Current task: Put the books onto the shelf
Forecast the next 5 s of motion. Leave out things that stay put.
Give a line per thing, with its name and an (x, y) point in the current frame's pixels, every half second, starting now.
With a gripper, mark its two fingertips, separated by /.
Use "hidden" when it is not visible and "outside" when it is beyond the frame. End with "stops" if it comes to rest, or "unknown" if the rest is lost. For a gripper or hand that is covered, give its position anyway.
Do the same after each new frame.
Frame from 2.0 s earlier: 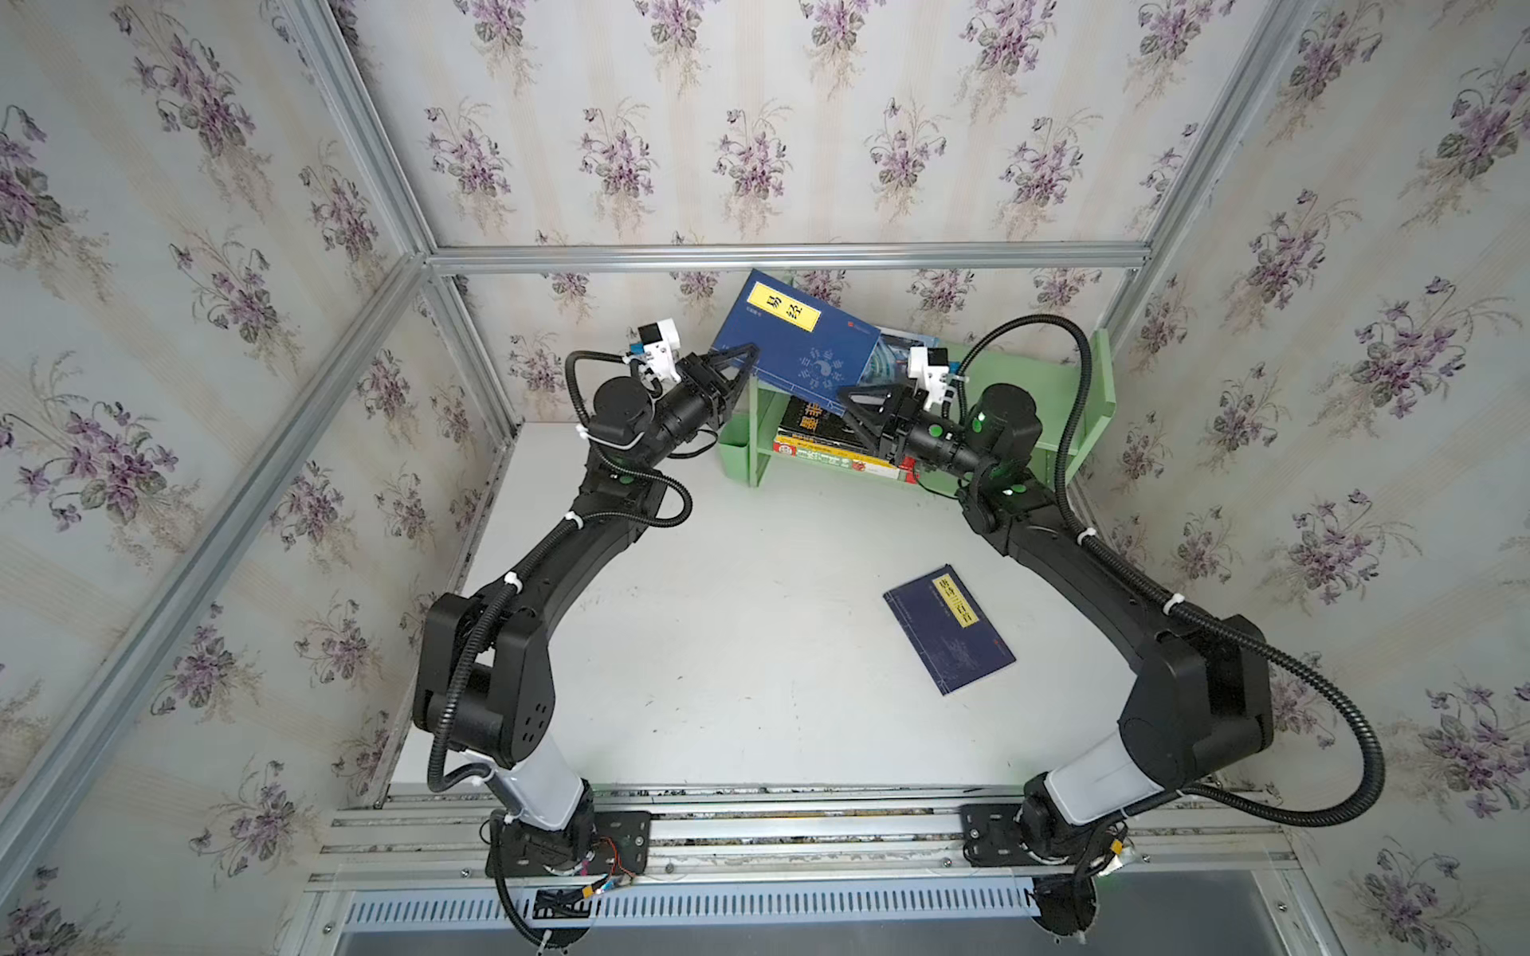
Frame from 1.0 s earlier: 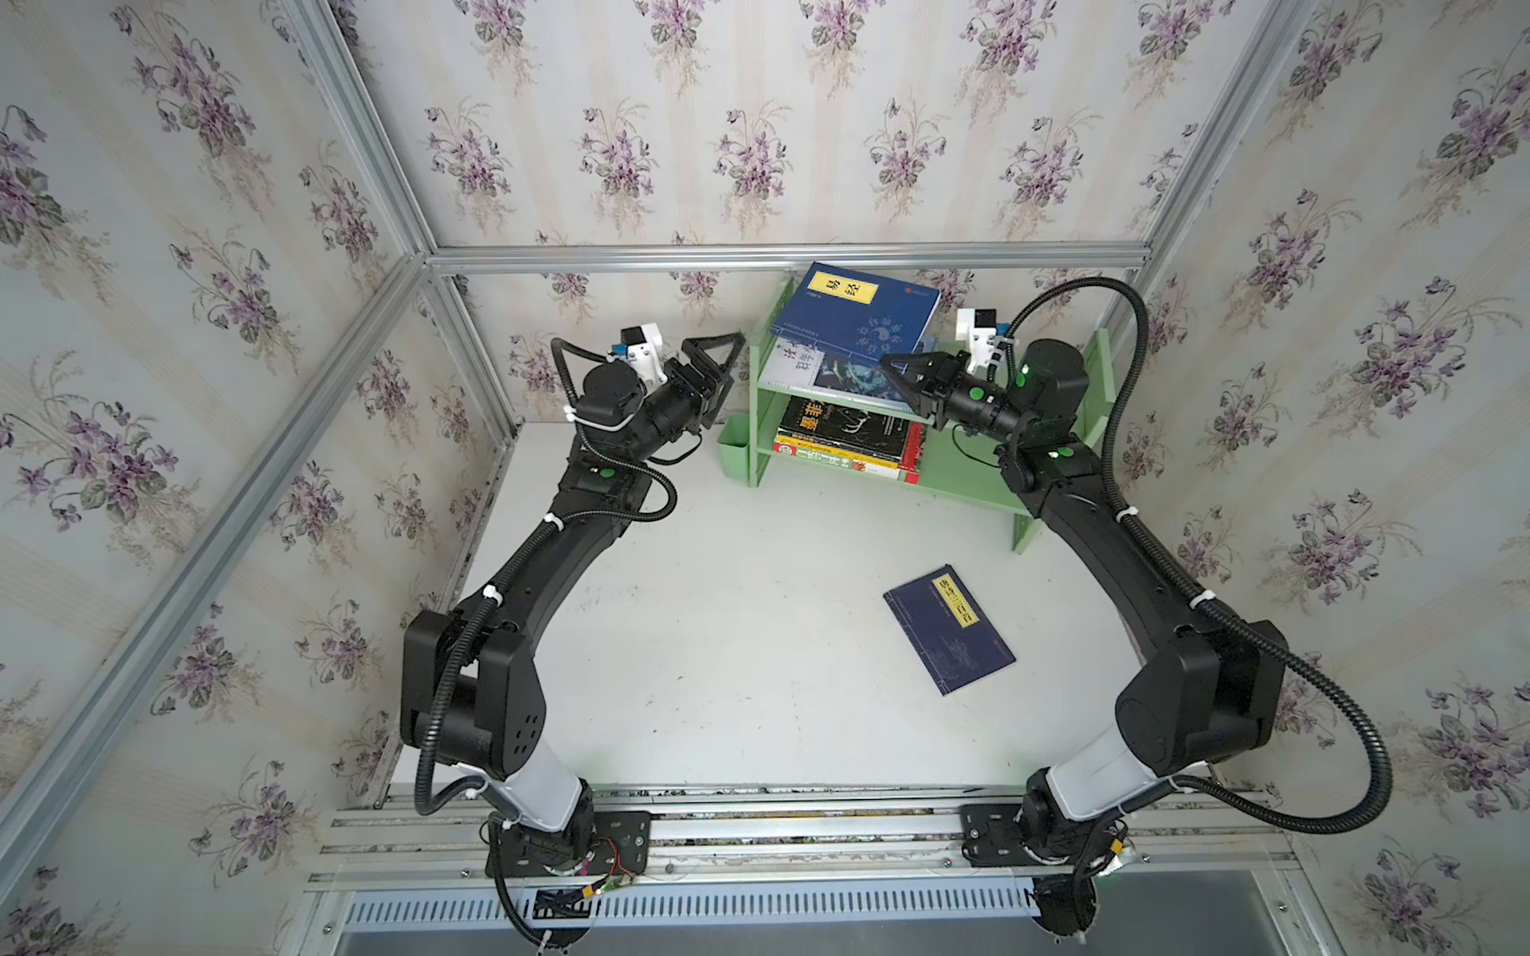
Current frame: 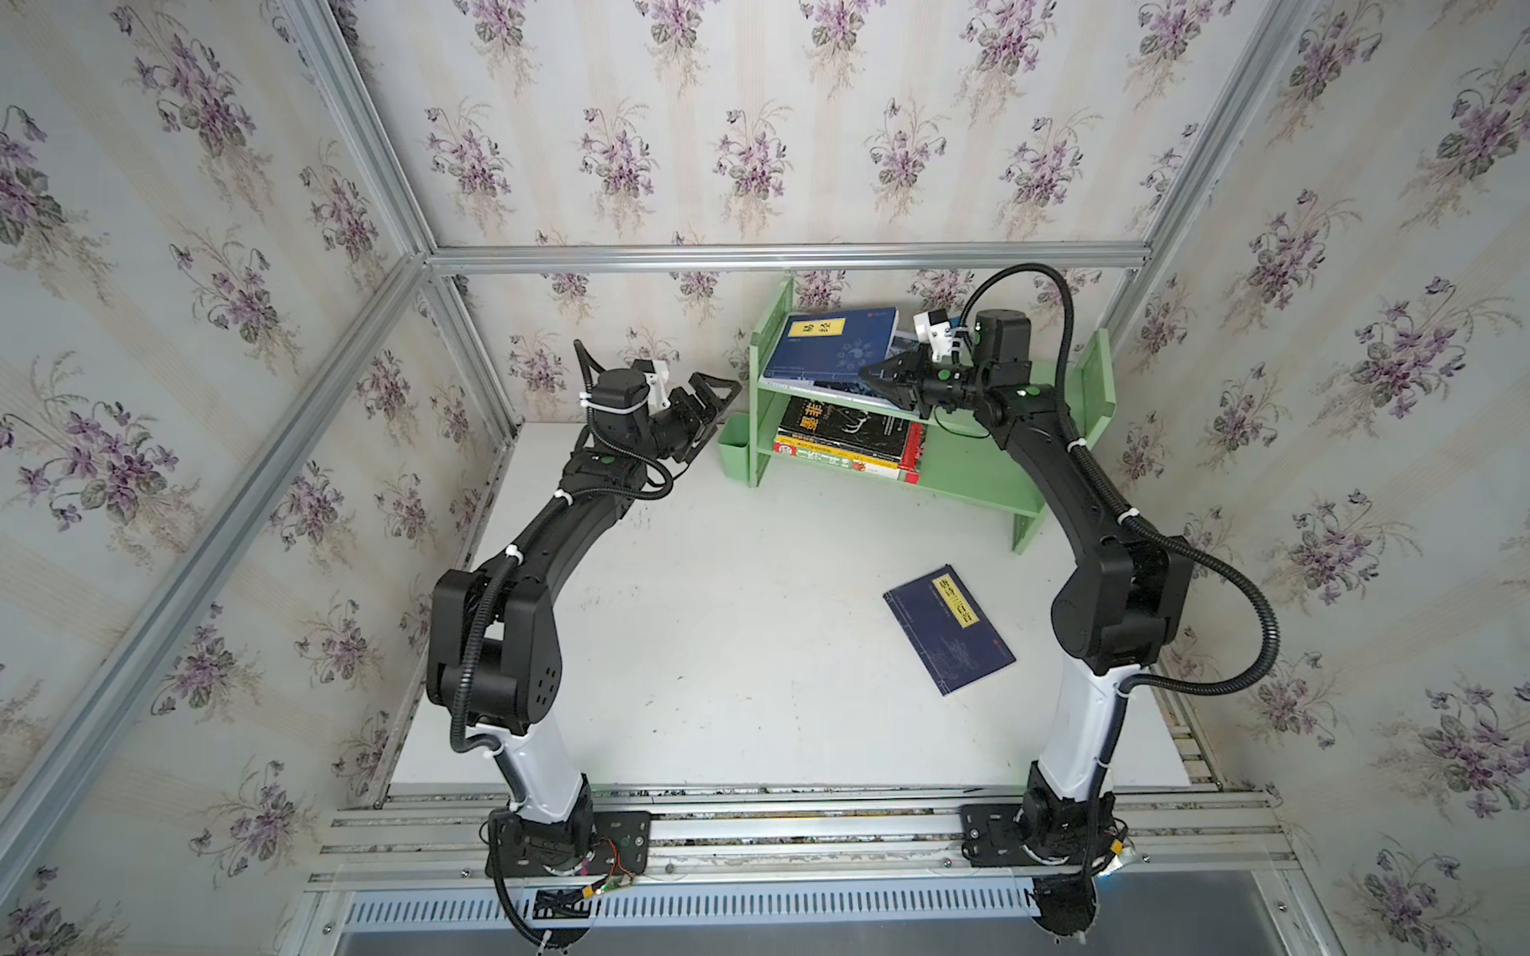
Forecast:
robot's left gripper: (716, 424)/(739, 386) (724, 419)/(745, 380) (727, 415)/(748, 377) (739, 408)/(760, 368) (752, 413)/(771, 371) stops

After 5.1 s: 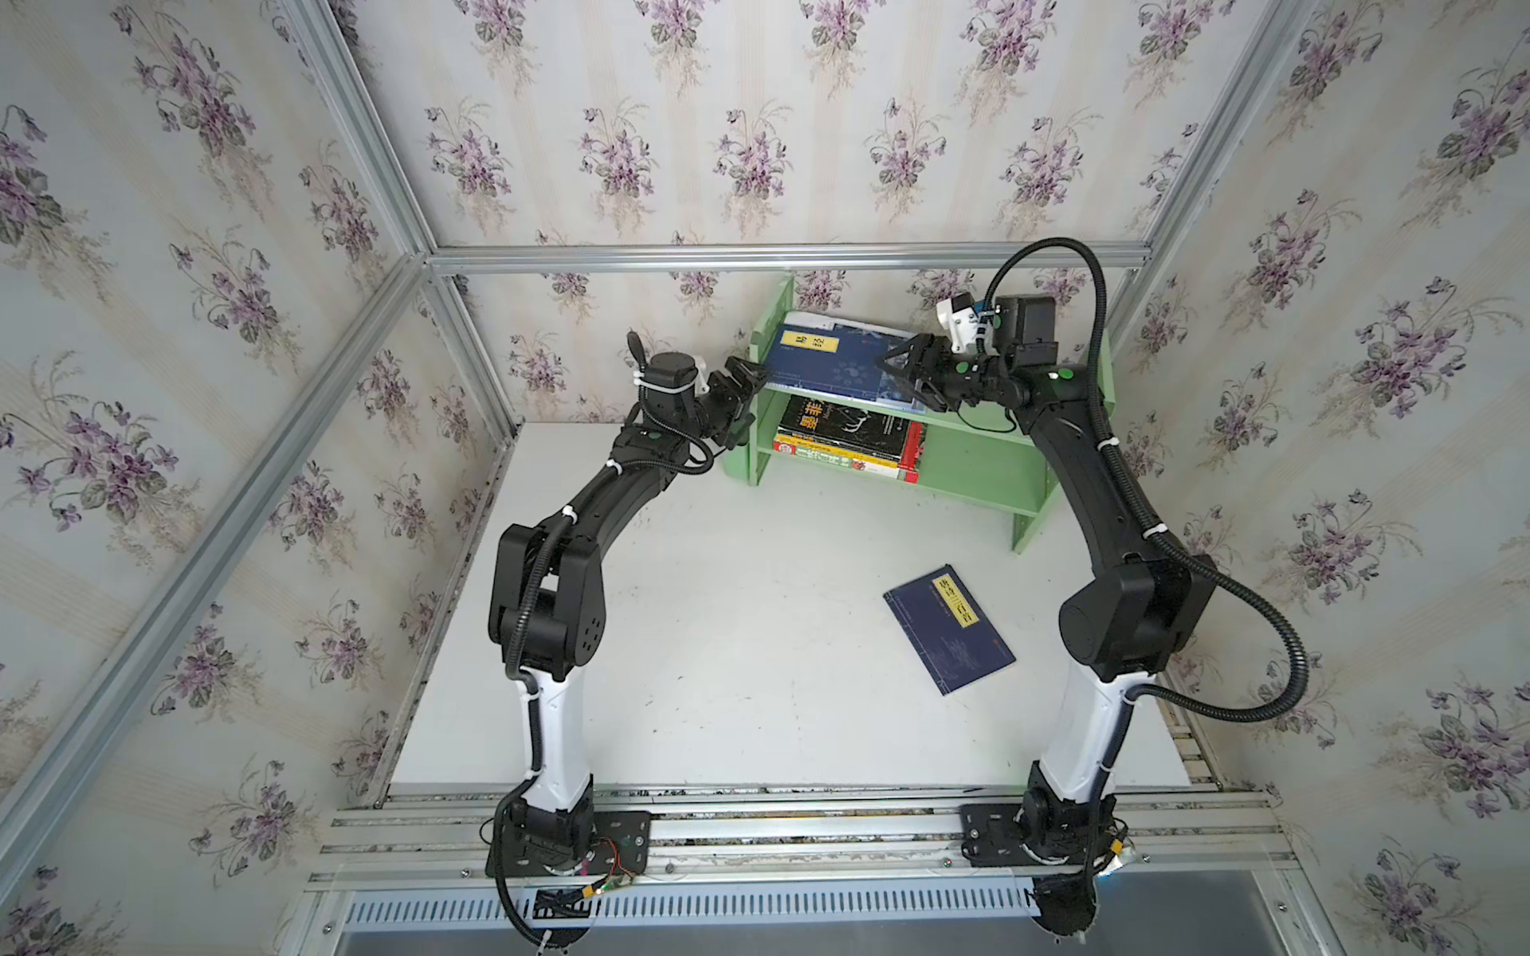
navy book with long yellow label: (949, 629) (949, 629) (949, 629) (949, 629) (927, 631) (876, 647) (865, 650) (865, 650) (863, 645) (849, 631) (817, 616)
robot's left gripper: (754, 414)/(772, 370) (759, 424)/(775, 384) (770, 515)/(806, 494) (771, 546)/(812, 528) (772, 565)/(813, 548) (804, 586)/(847, 574) (783, 617)/(829, 613) (793, 638)/(841, 642) (803, 640)/(850, 646) (822, 607)/(870, 610) (785, 590)/(833, 580)
robot's right gripper: (878, 360)/(897, 379) (919, 399)/(940, 420) (951, 546)/(993, 571) (953, 579)/(1001, 612) (927, 582)/(957, 606) (872, 606)/(900, 620) (867, 604)/(897, 616) (874, 615)/(907, 625) (874, 625)/(906, 634) (858, 619)/(887, 627) (862, 617)/(889, 626)

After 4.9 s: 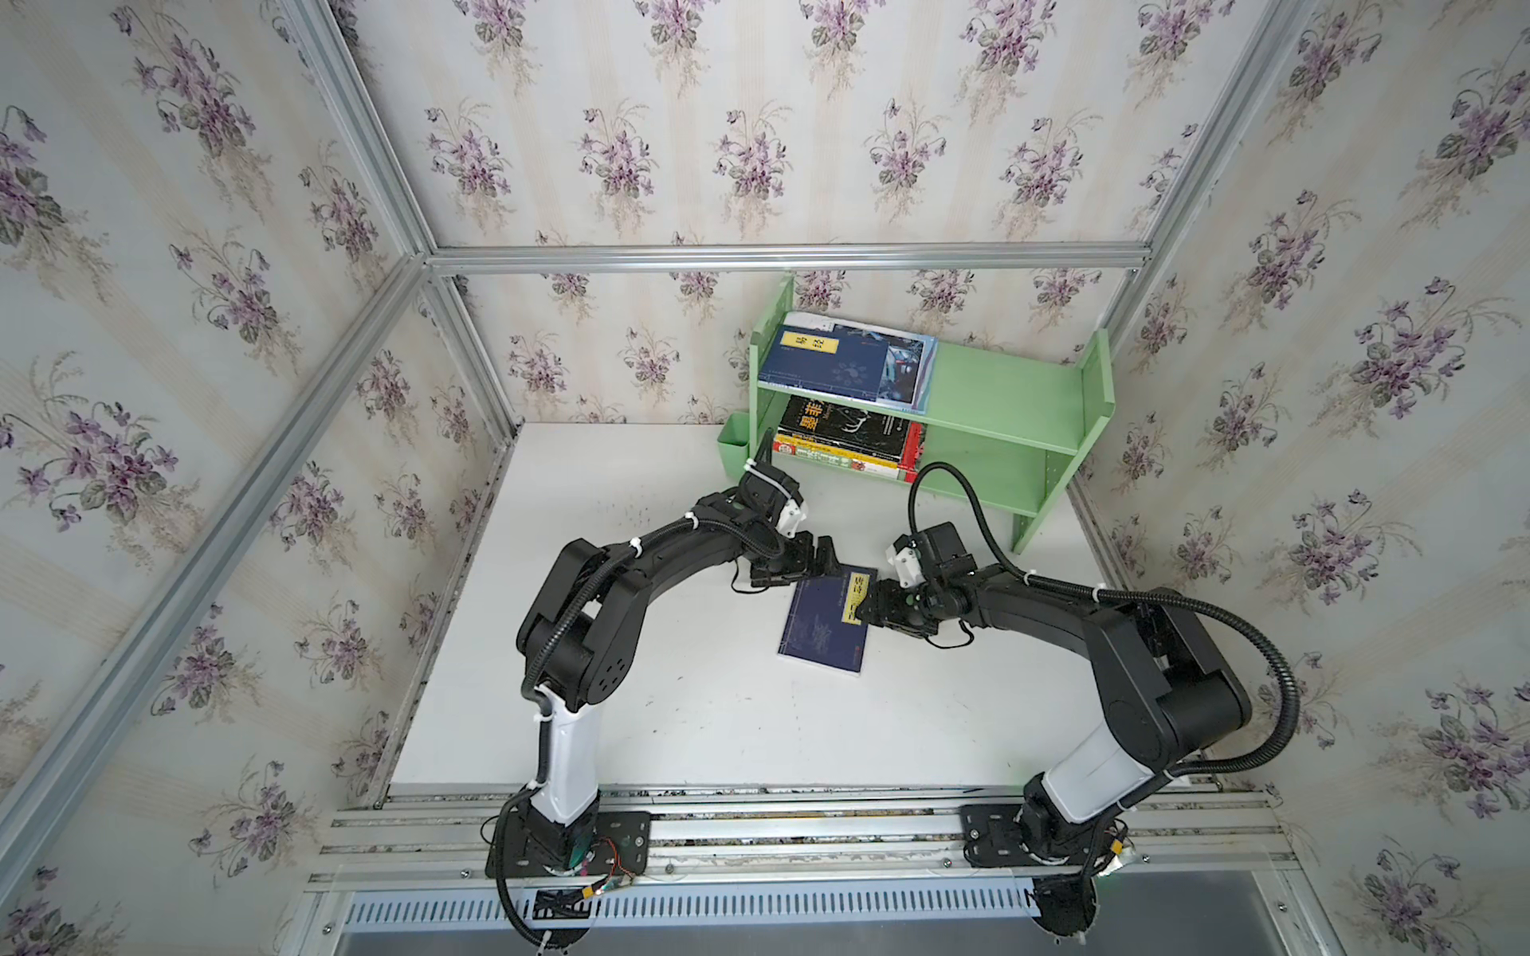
navy book with long yellow label: (827, 617) (777, 616) (728, 615) (693, 614) (693, 614) (693, 614) (693, 614) (730, 614) (751, 618) (763, 619) (799, 624)
robot's left gripper: (794, 582)/(842, 575) (786, 598)/(829, 585) (805, 581)/(838, 566) (751, 580)/(776, 554) (667, 613)/(703, 584) (670, 595)/(707, 568) (622, 628)/(666, 596) (682, 594)/(720, 567) (705, 600)/(740, 570) (724, 615)/(759, 589) (760, 621)/(797, 596)
robot's right gripper: (857, 615)/(883, 622) (855, 618)/(875, 625) (827, 607)/(843, 611) (818, 599)/(836, 604) (803, 580)/(834, 585) (808, 583)/(839, 589) (825, 577)/(866, 584) (820, 579)/(859, 586) (825, 591)/(856, 597) (789, 617)/(817, 619) (819, 620)/(845, 622)

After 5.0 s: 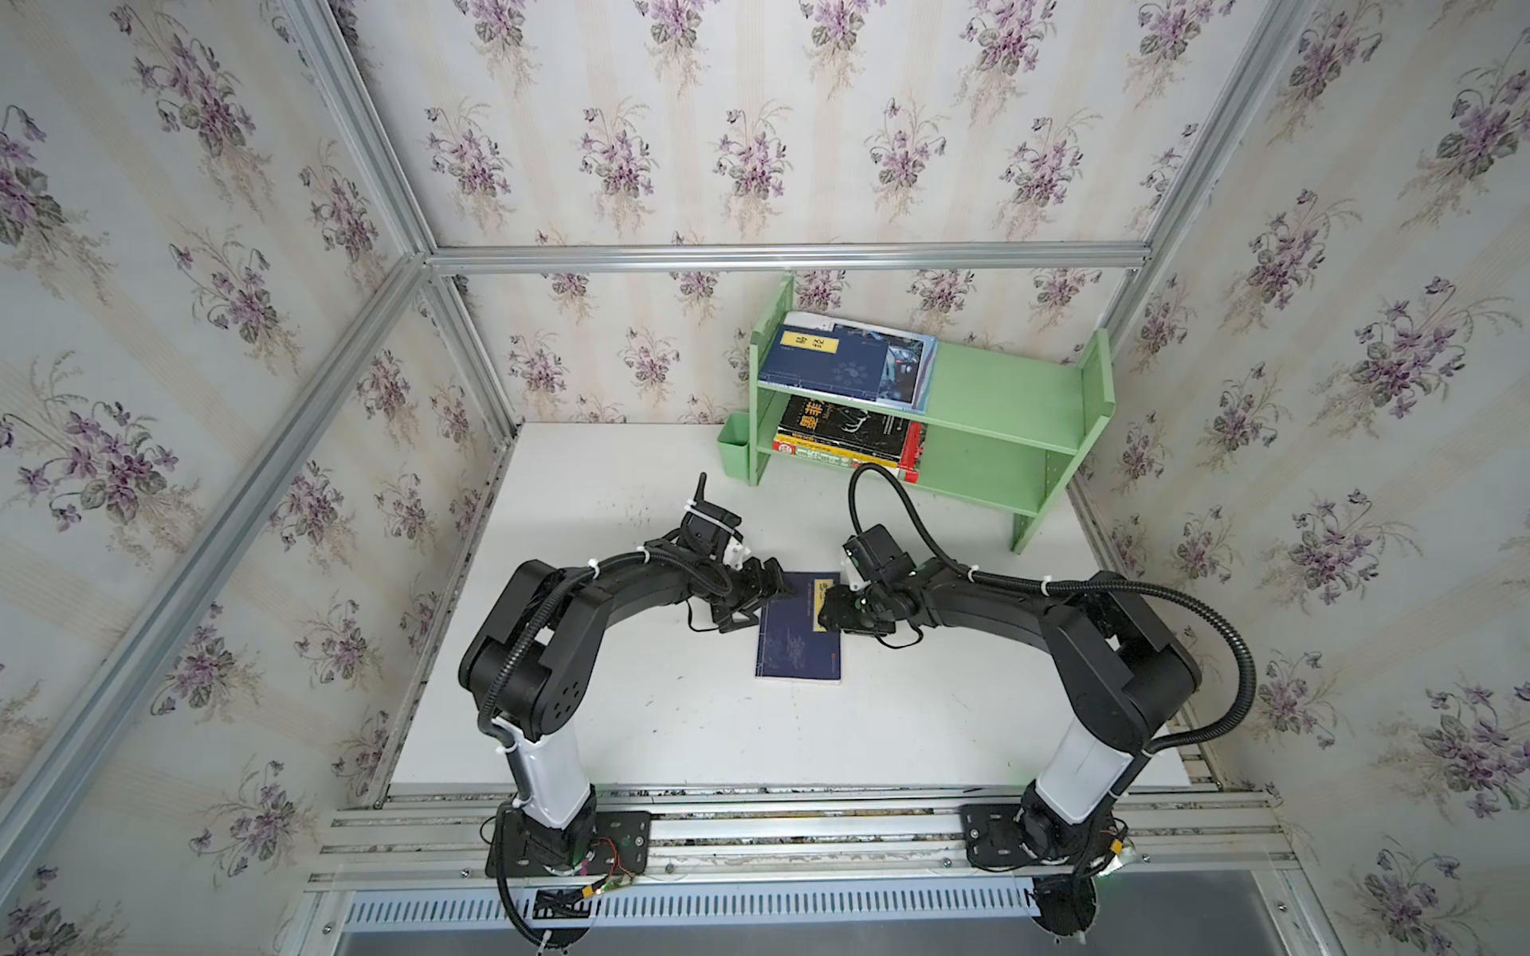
navy book with long yellow label: (799, 624) (797, 617) (793, 608) (784, 600) (783, 596) (788, 593) (791, 570) (791, 518) (791, 466) (797, 418) (801, 365)
robot's left gripper: (760, 621)/(797, 596) (759, 632)/(795, 606) (762, 626)/(787, 598) (775, 595)/(787, 573) (770, 595)/(775, 589) (774, 584)/(778, 581) (774, 583)/(777, 580) (775, 519)/(779, 517) (769, 469)/(773, 467) (772, 417)/(776, 415) (767, 371)/(771, 369)
robot's right gripper: (819, 620)/(845, 622) (821, 622)/(834, 623) (817, 608)/(826, 609) (804, 610)/(812, 611) (807, 615)/(817, 616) (832, 547)/(859, 552) (859, 540)/(890, 552) (848, 524)/(885, 535) (850, 497)/(888, 511) (883, 488)/(930, 506) (905, 484)/(952, 505)

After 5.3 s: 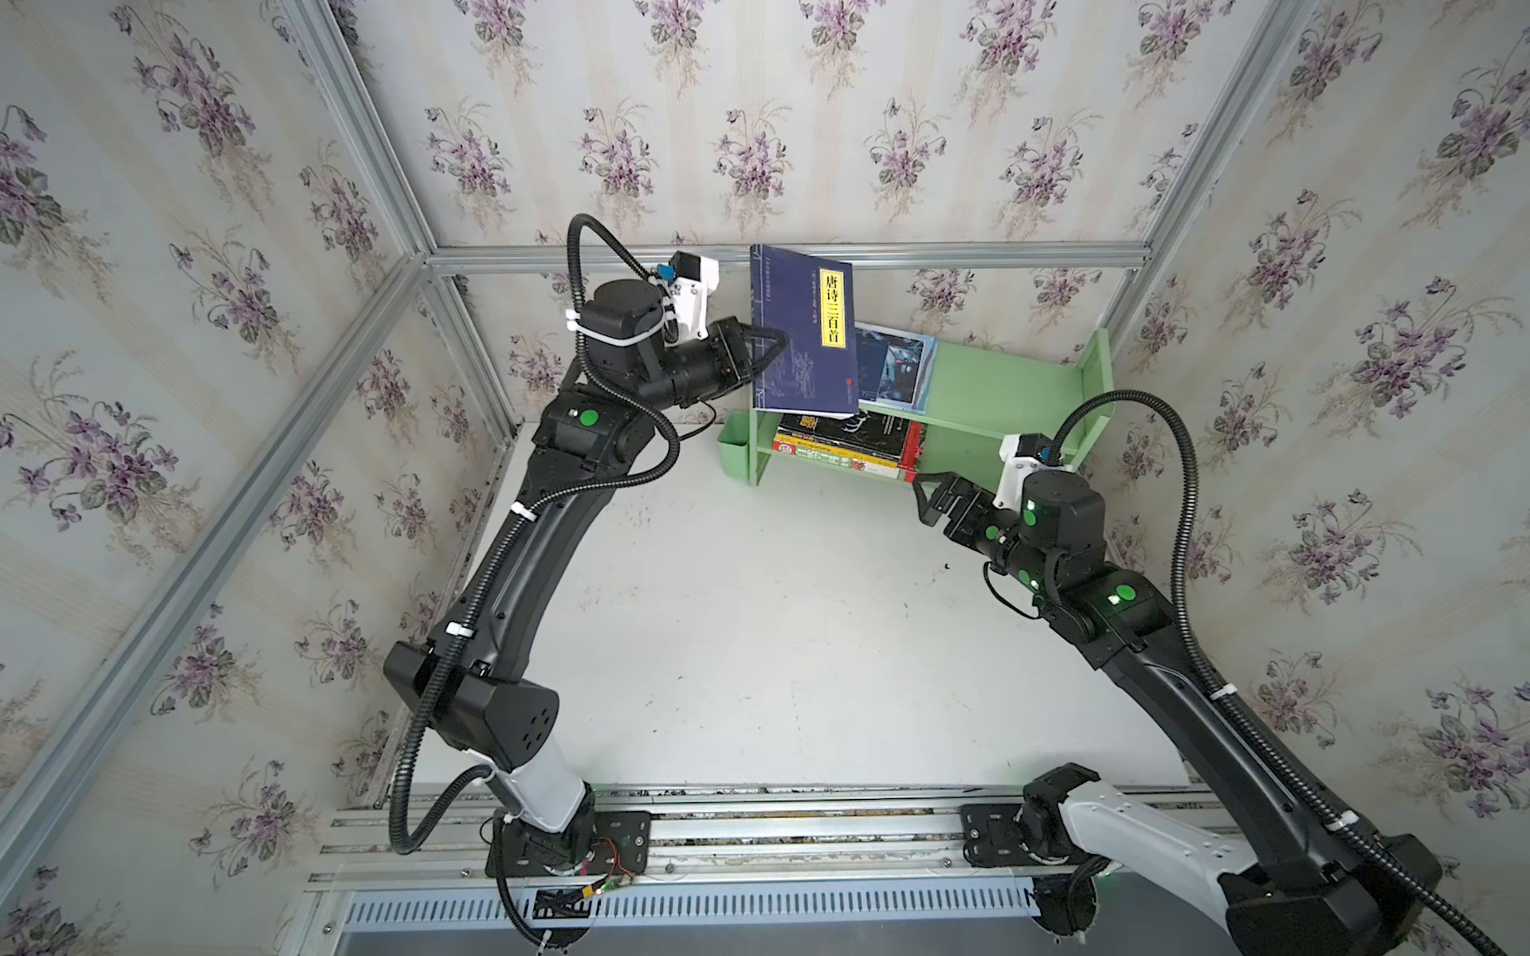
navy book with long yellow label: (803, 332) (804, 296) (795, 285) (794, 281) (808, 289) (832, 295) (863, 308) (849, 327) (830, 356) (821, 341) (824, 340)
robot's left gripper: (781, 340)/(785, 337) (782, 303)/(786, 301) (771, 300)/(773, 297) (776, 294)/(777, 290) (790, 302)/(792, 297) (775, 307)/(787, 276) (777, 310)/(792, 286) (793, 325)/(801, 313) (793, 359)/(795, 356) (783, 338)/(785, 335) (794, 329)/(795, 326)
robot's right gripper: (916, 478)/(964, 502) (913, 450)/(955, 479) (865, 403)/(887, 427) (835, 343)/(839, 368) (818, 332)/(817, 338) (842, 331)/(842, 334) (887, 353)/(886, 357) (875, 371)/(873, 374) (861, 377)/(856, 391) stops

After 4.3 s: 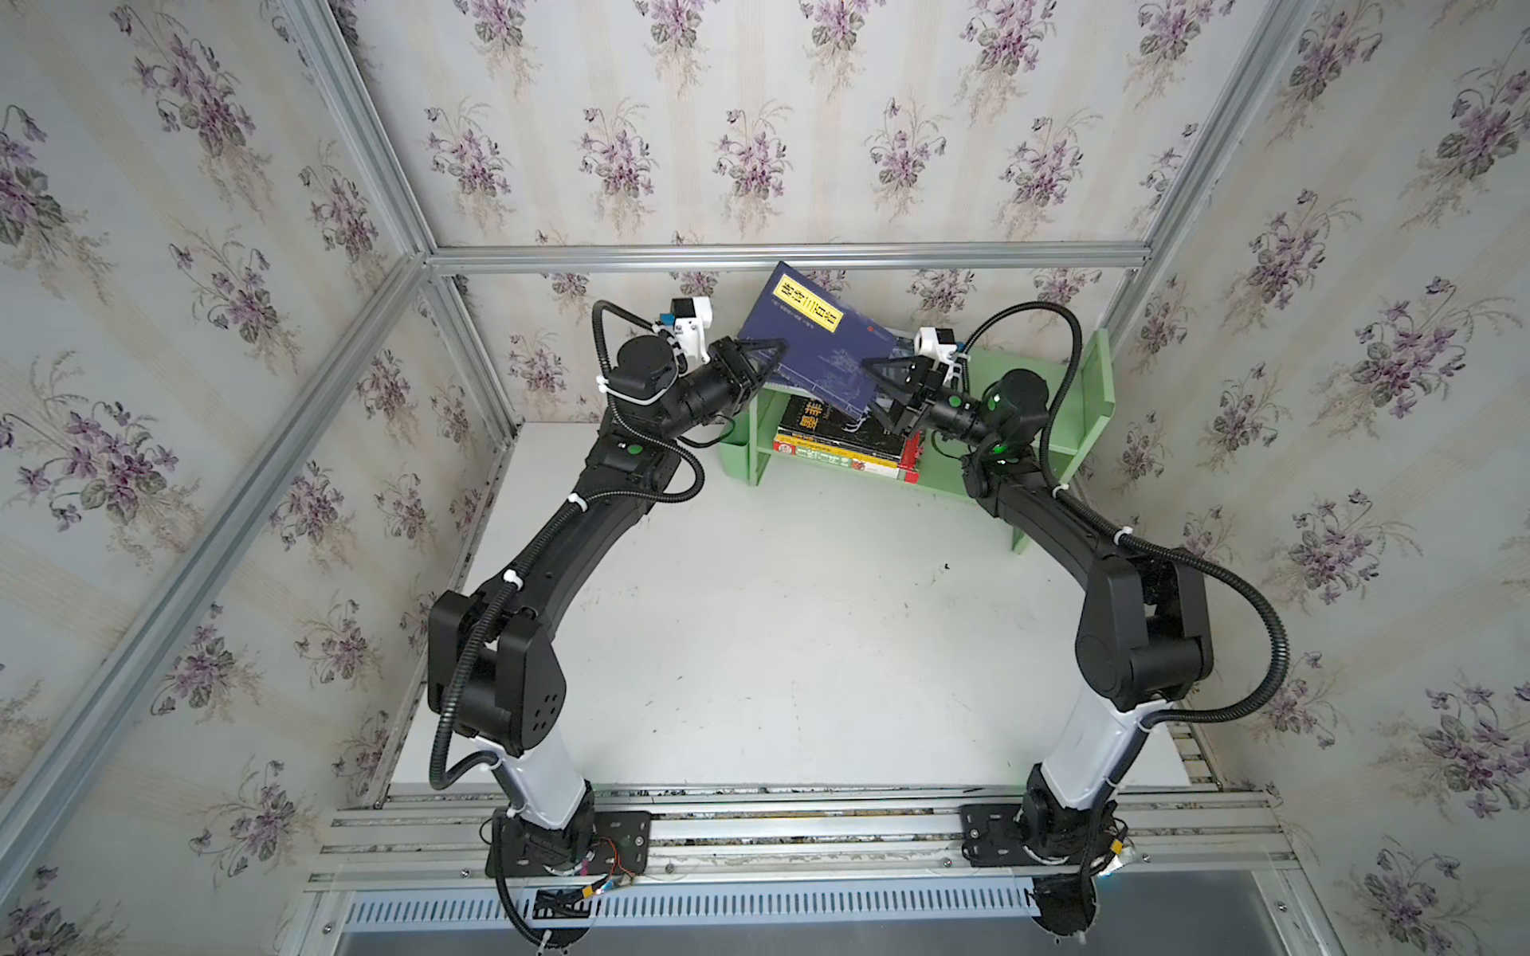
robot's left gripper: (783, 348)/(785, 345) (788, 327)/(789, 323) (793, 337)/(799, 320) (708, 376)/(729, 335) (704, 401)/(728, 362) (712, 399)/(736, 360) (718, 395)/(742, 356) (741, 390)/(769, 353) (747, 400)/(778, 363) stops
robot's right gripper: (862, 365)/(854, 386) (864, 371)/(857, 387) (864, 371)/(863, 374) (887, 372)/(888, 376) (876, 375)/(877, 379) (874, 372)/(876, 375) (869, 369)/(871, 373) (866, 372)/(868, 376) (866, 372)/(868, 376) (865, 373)/(867, 379) (873, 366)/(883, 379)

